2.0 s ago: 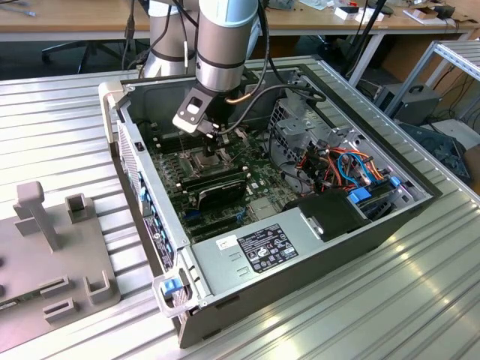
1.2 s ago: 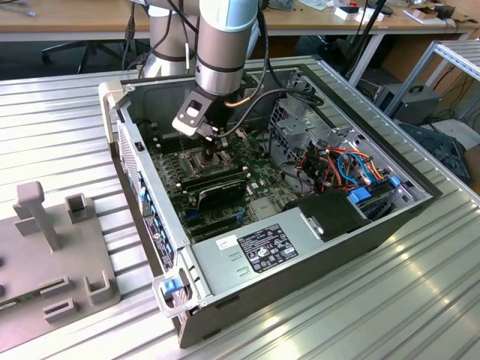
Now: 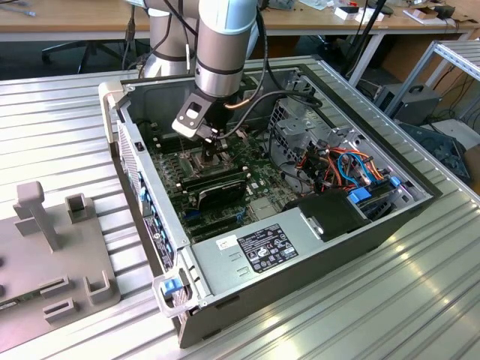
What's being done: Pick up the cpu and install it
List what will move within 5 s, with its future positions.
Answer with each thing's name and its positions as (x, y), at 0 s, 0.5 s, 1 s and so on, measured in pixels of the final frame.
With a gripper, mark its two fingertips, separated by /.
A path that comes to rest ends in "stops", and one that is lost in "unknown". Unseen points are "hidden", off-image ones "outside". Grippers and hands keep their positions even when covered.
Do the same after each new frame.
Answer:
gripper: (208, 159)/(208, 159) (208, 159)/(208, 159) (208, 157)/(208, 156) (209, 151)/(209, 151) (210, 147)/(210, 147) (210, 146)/(210, 146) (210, 146)/(210, 146) (210, 146)/(210, 146) (211, 144)/(211, 144) stops

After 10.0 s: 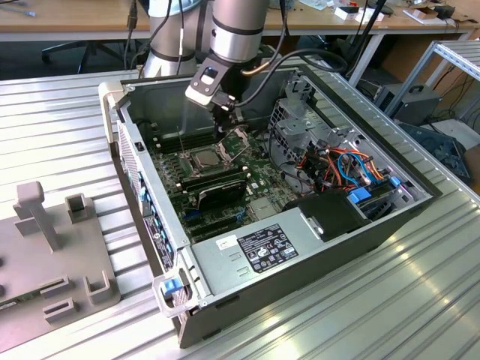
gripper: (220, 136)/(220, 136) (226, 135)/(226, 135) (229, 134)/(229, 134) (230, 134)/(230, 134) (230, 134)/(230, 134) (233, 134)/(232, 133) (238, 132)/(238, 132) (244, 131)/(244, 131) (251, 130)/(250, 130) stops

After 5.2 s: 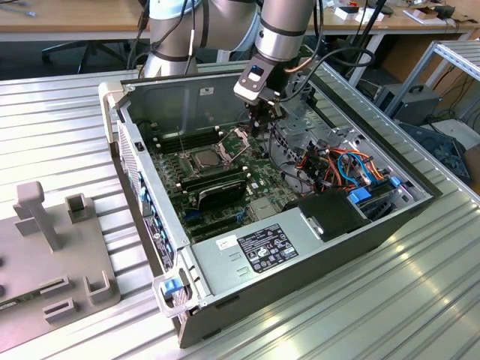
metal CPU socket load plate: (233, 146) (233, 146) (233, 146) (233, 146) (233, 146) (233, 145) (231, 145) (227, 144) (222, 145) (213, 152) (206, 158)
gripper: (254, 131)/(254, 130) (254, 134)/(254, 133) (253, 136)/(253, 136) (253, 137)/(253, 137) (253, 137)/(253, 137) (251, 137)/(251, 137) (248, 138)/(248, 138) (239, 140)/(239, 140) (232, 141)/(232, 141) (224, 143)/(224, 143) (224, 143)/(224, 143)

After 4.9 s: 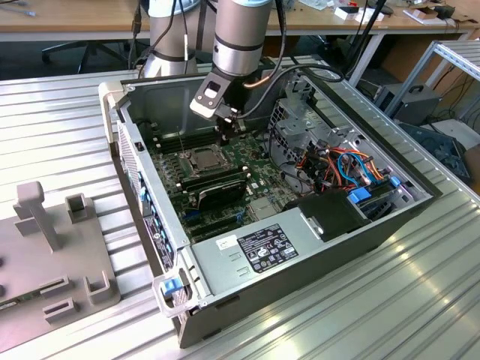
gripper: (224, 143)/(224, 143) (220, 144)/(220, 144) (212, 147)/(212, 147) (204, 150)/(204, 150) (200, 153)/(200, 153) (199, 153)/(199, 153) (197, 154)/(197, 154) (196, 157)/(196, 156) stops

